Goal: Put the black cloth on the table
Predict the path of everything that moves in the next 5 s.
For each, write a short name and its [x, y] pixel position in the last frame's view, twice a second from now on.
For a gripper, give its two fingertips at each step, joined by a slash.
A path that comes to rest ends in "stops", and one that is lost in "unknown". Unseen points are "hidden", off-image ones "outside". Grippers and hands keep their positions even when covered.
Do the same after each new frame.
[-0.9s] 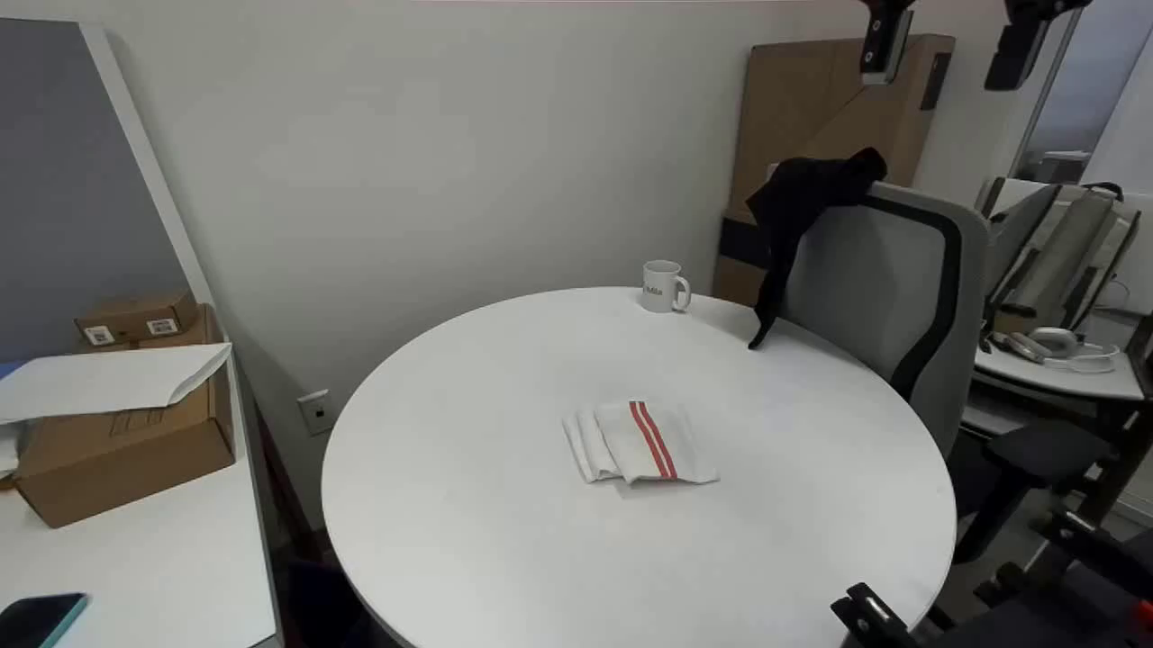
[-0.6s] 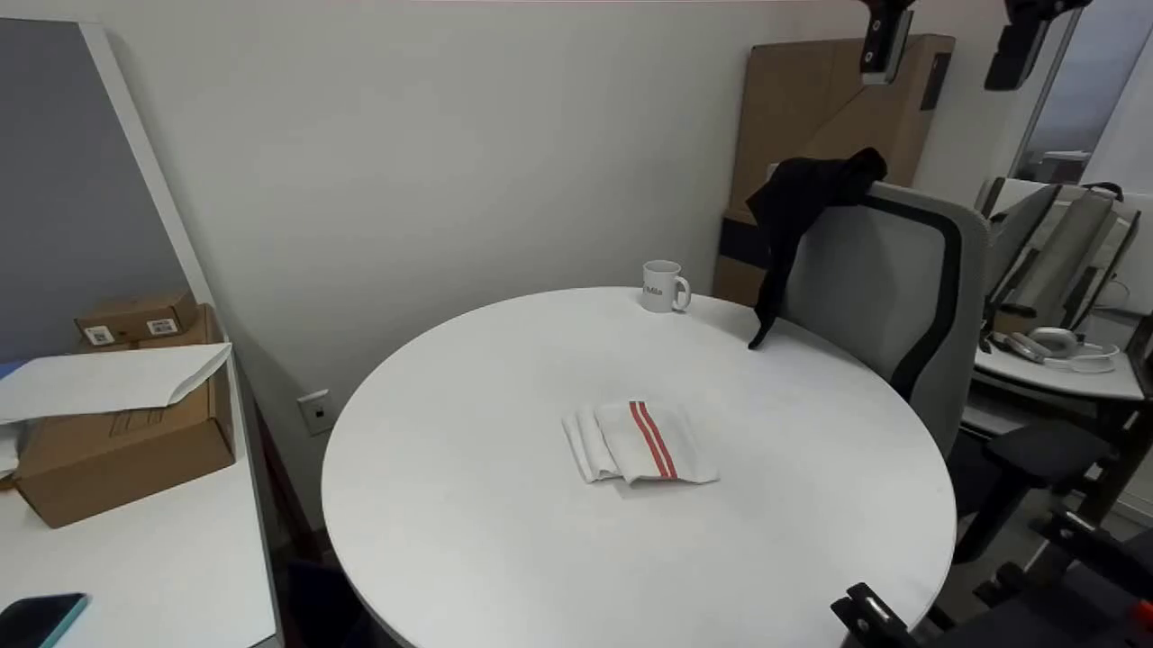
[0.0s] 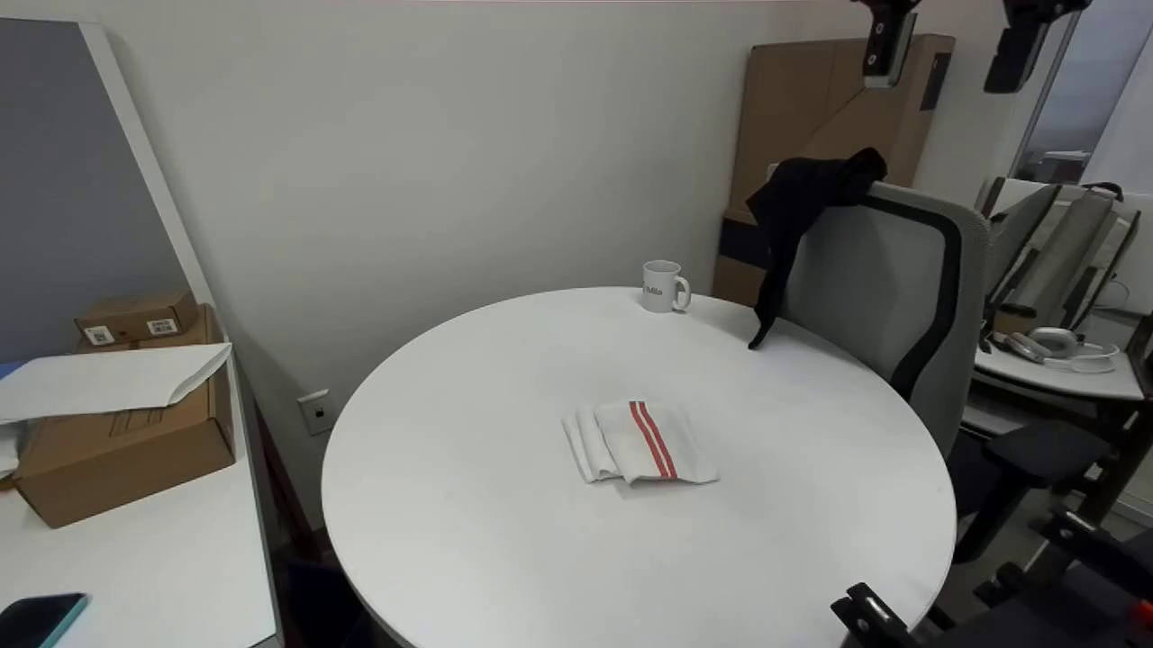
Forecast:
black cloth: [804, 216] [804, 216] [804, 216] [804, 216] [804, 216] [803, 216] [802, 218] [801, 220] [802, 215] [794, 145] [769, 85]
gripper: [1000, 90]/[887, 89] [944, 60]/[855, 72] [894, 37]/[817, 42] [901, 45]/[828, 36] [926, 67]/[859, 58] [920, 133]/[857, 125] [898, 171]/[839, 161] [864, 180]/[834, 174] [836, 146]/[832, 145] [795, 38]/[791, 37] outside

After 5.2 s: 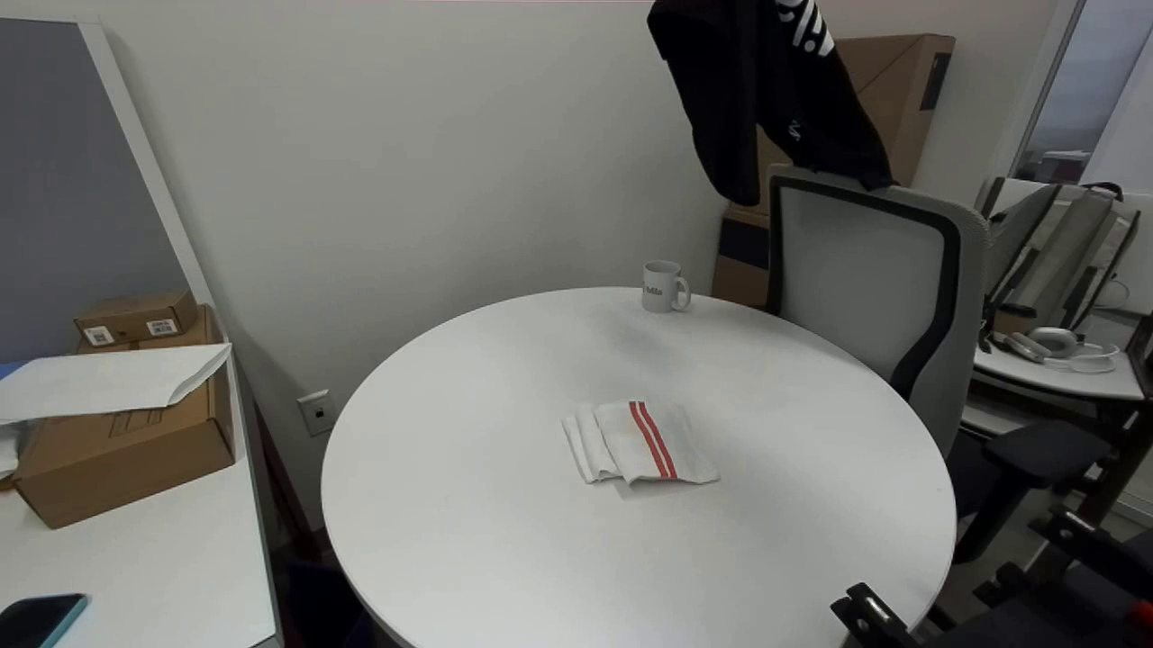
black cloth: [758, 68] [708, 48] [663, 70] [710, 112] [728, 183] [767, 252] [805, 297] [814, 369] [808, 416] stops
gripper: outside outside outside outside [757, 17]/[753, 16] [791, 115]/[787, 114] [812, 163]/[809, 164] [853, 210]/[849, 213] [869, 214]/[857, 228] [858, 187]/[828, 202] [810, 164]/[757, 174]

